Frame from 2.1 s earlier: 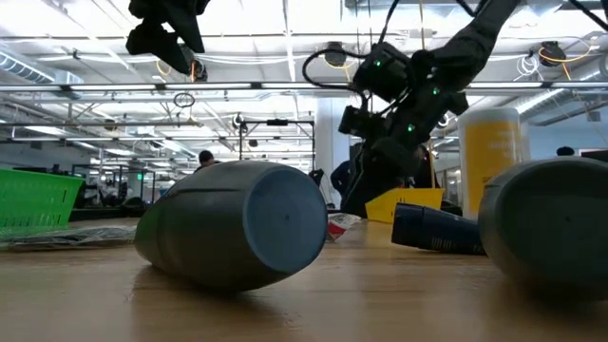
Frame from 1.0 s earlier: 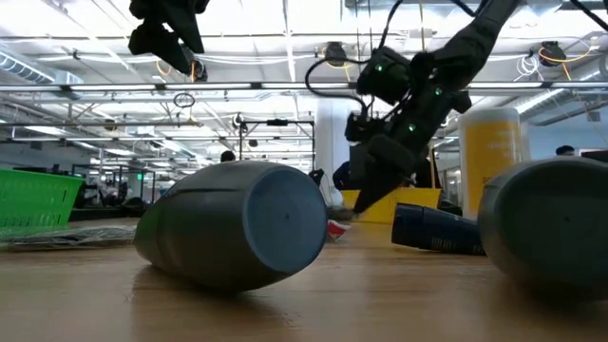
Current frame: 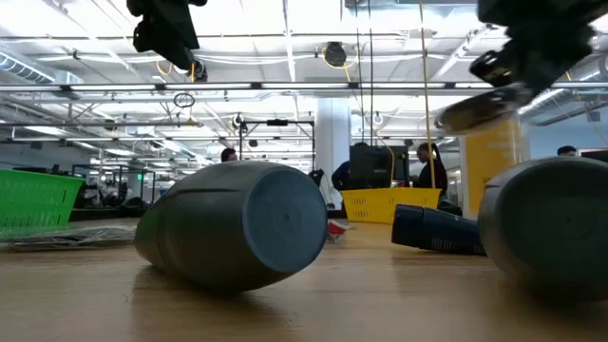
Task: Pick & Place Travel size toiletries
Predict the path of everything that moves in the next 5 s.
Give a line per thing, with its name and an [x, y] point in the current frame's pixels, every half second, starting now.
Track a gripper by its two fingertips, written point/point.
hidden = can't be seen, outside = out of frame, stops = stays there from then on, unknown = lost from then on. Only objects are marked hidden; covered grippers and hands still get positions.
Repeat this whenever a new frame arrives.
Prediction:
reddish item in clear bag: [481, 110] [593, 140] hidden hidden hidden hidden hidden hidden hidden hidden hidden
robot's left gripper: [193, 71]/[199, 51] [187, 65]/[189, 39] [197, 74]/[193, 45] [231, 55]/[217, 19] outside [262, 61]/outside [277, 88]/[246, 25] [253, 136]/[231, 93] [243, 142]/[183, 71] [279, 94]/[187, 17] [260, 189]/[116, 159]
robot's right gripper: [515, 114]/[515, 114] outside outside outside/[591, 156] outside/[577, 124] [606, 92]/[567, 107] [588, 70]/[551, 89] [562, 72]/[533, 89] [539, 69]/[517, 86] stops

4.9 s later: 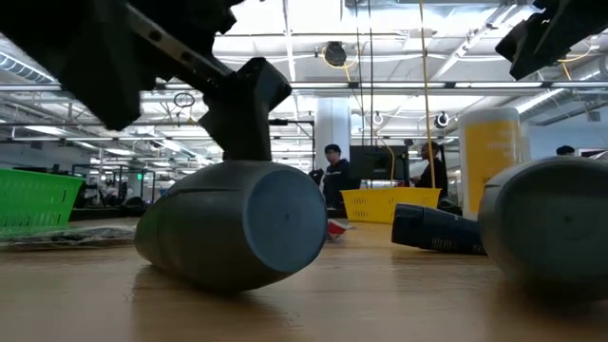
dark gray bottle: [231, 225] [232, 225] [254, 217] [276, 209] [295, 176] [312, 127] [339, 75] [362, 65] [368, 66] [374, 62] [378, 59]
robot's left gripper: [261, 174]/[127, 127] [261, 262]/[129, 276] [261, 259]/[197, 270] [248, 258]/[216, 256] [259, 217]/[236, 208] [271, 185]/[253, 170] [337, 90]/[338, 71] [354, 96]/[359, 83] [366, 87]/[372, 75] [369, 81]/[376, 69] [369, 81]/[375, 70]
robot's right gripper: [538, 67]/[516, 84] [536, 66]/[514, 83] [536, 66]/[514, 83] [534, 63]/[513, 81] [532, 58]/[510, 77] [522, 31]/[498, 53] [491, 16]/[461, 40] [445, 13]/[413, 36] [399, 50]/[382, 63] [385, 55]/[372, 70] [381, 60]/[373, 70]

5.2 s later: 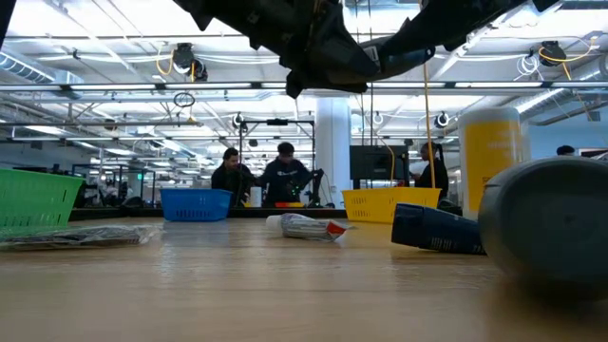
dark gray bottle: [378, 59] [388, 90] [397, 133] [397, 156] [393, 174] hidden hidden hidden hidden hidden hidden
white and red toothpaste tube: [307, 227] [307, 227] [307, 227] [307, 227] [307, 227] [307, 227] [307, 227] [307, 227] [307, 227] [307, 227] [286, 222]
robot's left gripper: [369, 82]/[376, 69] [343, 106]/[362, 91] [310, 92]/[327, 74] [249, 122]/[262, 106] [218, 123]/[226, 109] [209, 117]/[211, 102] [271, 96]/[266, 90] [308, 130]/[301, 125] [316, 197]/[299, 201] [308, 237]/[291, 244] [280, 234]/[278, 234]
robot's right gripper: [381, 60]/[373, 70] [388, 92]/[385, 97] [394, 139]/[404, 139] [386, 161]/[401, 165] [384, 176]/[400, 179] [379, 154]/[398, 159] [387, 70]/[394, 87] [397, 59]/[401, 76] stops

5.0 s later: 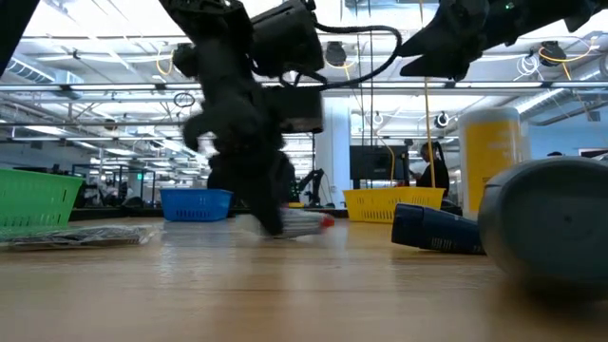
white and red toothpaste tube: [286, 222] [223, 129] [116, 103] [31, 129] [2, 132] hidden hidden hidden hidden hidden hidden
navy blue tube: [445, 231] [445, 231] [445, 231] [445, 231] [445, 231] [445, 231] [445, 231] [442, 228] [430, 216] [389, 141] [342, 50]
robot's left gripper: [280, 234]/[278, 234] [221, 137]/[220, 135] [103, 115]/[104, 113] outside outside outside outside/[44, 76] [131, 40]/[162, 5] [166, 56]/[192, 26] [180, 72]/[202, 47] [258, 49]/[276, 19]
robot's right gripper: [398, 60]/[401, 78] [413, 34]/[405, 57] [393, 20]/[383, 44] [386, 29]/[374, 62] [386, 80]/[375, 114] [406, 113]/[386, 146] [423, 153]/[397, 176] [469, 257]/[434, 256] [441, 246]/[432, 247] [380, 136]/[379, 143] [336, 57]/[337, 66]

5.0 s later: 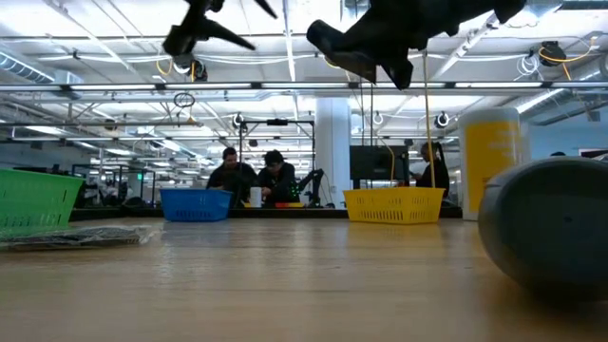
navy blue tube: [342, 50] [343, 66] [343, 81] [344, 96] [335, 102] [327, 107] [266, 134] [219, 151] hidden hidden hidden
robot's left gripper: [258, 49]/[276, 19] [308, 69]/[324, 38] [319, 104]/[337, 75] [324, 98]/[338, 72] [329, 90]/[338, 73] [322, 96]/[330, 82] [259, 129]/[268, 121] [207, 136]/[217, 132] [201, 156]/[212, 155] [200, 162]/[218, 158] [213, 126]/[223, 117]
robot's right gripper: [336, 57]/[337, 66] [335, 86]/[337, 93] [335, 101]/[337, 107] [336, 104]/[339, 110] [338, 106]/[340, 112] [339, 103]/[346, 120] [347, 94]/[355, 115] [351, 100]/[359, 120] stops

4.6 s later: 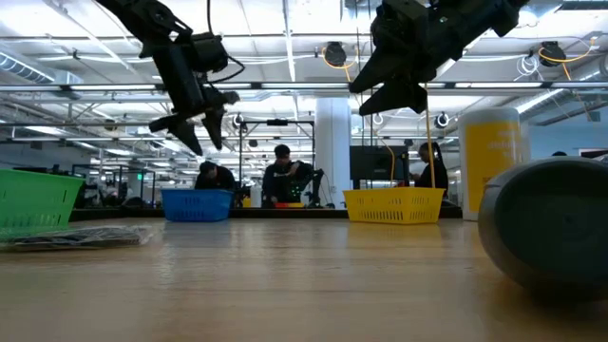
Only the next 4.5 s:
black item in clear bag: [74, 237] [74, 237] [74, 237] [74, 237] [74, 237] [70, 234] [106, 228] [258, 155] [316, 112] [321, 106]
robot's left gripper: [205, 158]/[221, 152] [210, 120]/[219, 110] [165, 105]/[177, 81] [142, 177]/[169, 162] [135, 239]/[163, 238] [137, 244]/[150, 245] [178, 239]/[178, 239] [286, 143]/[286, 143] [323, 91]/[323, 91] [331, 71]/[331, 71]
robot's right gripper: [351, 99]/[359, 119] [353, 98]/[359, 119] [353, 98]/[359, 119] [352, 97]/[358, 118] [352, 97]/[358, 118] [352, 97]/[358, 118] [353, 96]/[358, 117] [361, 83]/[362, 108] [345, 72]/[347, 93] [337, 73]/[344, 94]

